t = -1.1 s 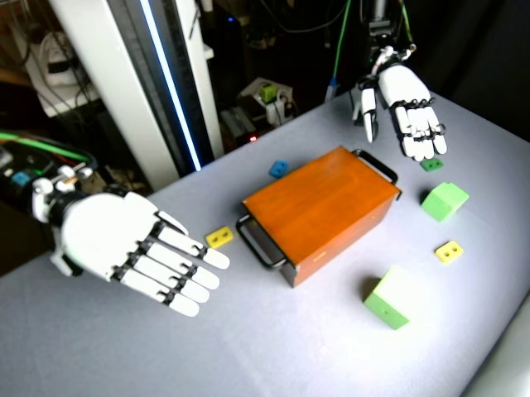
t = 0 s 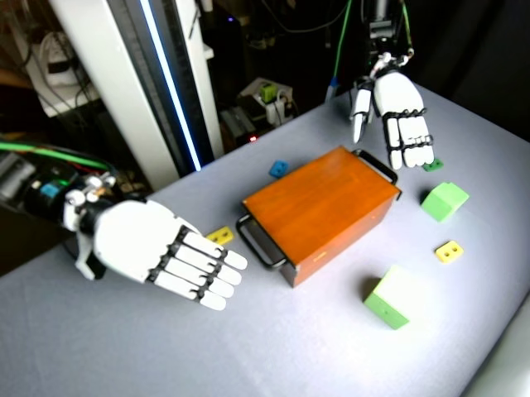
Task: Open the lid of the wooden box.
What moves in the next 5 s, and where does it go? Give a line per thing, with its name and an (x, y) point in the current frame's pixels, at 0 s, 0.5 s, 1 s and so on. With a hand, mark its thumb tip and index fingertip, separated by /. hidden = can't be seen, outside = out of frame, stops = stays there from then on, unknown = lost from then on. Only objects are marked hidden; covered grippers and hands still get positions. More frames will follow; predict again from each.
left white robot hand: (202, 238)/(245, 265) (209, 239)/(252, 266) (213, 239)/(258, 265) (217, 238)/(262, 262) (220, 238)/(265, 260) (217, 237)/(261, 264) (215, 237)/(258, 265) (215, 233)/(257, 264) (217, 229)/(259, 260) (220, 228)/(263, 257) (223, 224)/(267, 253)
right white robot hand: (356, 141)/(397, 167) (349, 145)/(388, 172) (345, 147)/(383, 175) (343, 147)/(381, 175) (342, 148)/(380, 174) (344, 149)/(380, 174) (345, 149)/(379, 174) (346, 149)/(380, 174) (346, 148)/(380, 174) (346, 147)/(381, 173) (347, 144)/(382, 169)

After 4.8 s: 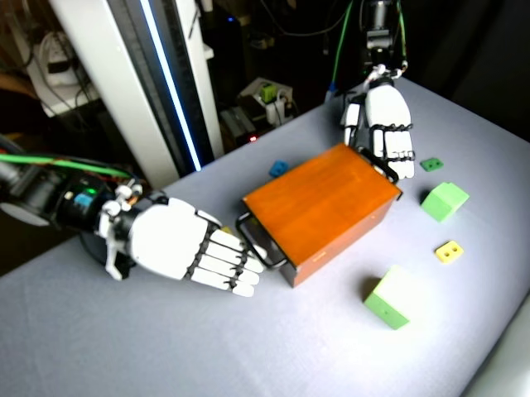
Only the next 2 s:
wooden box with black handles: (320, 213) (324, 208) (328, 209) (339, 227) (350, 245)
left white robot hand: (222, 227)/(266, 255) (223, 220)/(268, 249) (226, 218)/(272, 248) (233, 231)/(282, 261) (240, 245)/(292, 275)
right white robot hand: (346, 146)/(381, 173) (348, 141)/(384, 162) (352, 138)/(391, 155) (365, 145)/(411, 158) (378, 152)/(431, 161)

